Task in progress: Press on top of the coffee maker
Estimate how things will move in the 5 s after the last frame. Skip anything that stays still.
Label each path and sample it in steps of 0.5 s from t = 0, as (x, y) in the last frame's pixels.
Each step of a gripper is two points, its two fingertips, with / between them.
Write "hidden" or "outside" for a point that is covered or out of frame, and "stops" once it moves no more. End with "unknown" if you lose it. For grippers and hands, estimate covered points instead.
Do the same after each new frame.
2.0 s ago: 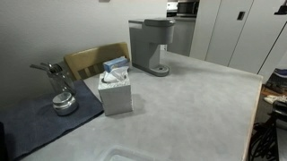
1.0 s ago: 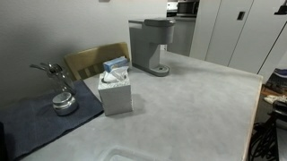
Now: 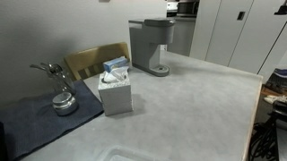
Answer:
black robot gripper: outside outside (165, 7)/(167, 7) (165, 11)/(166, 11) (164, 15)/(166, 15) (163, 16)/(165, 16) (162, 17)/(164, 17) (162, 18)/(164, 19) (163, 19)/(164, 19) (162, 18)/(164, 18) (159, 11)/(161, 12)

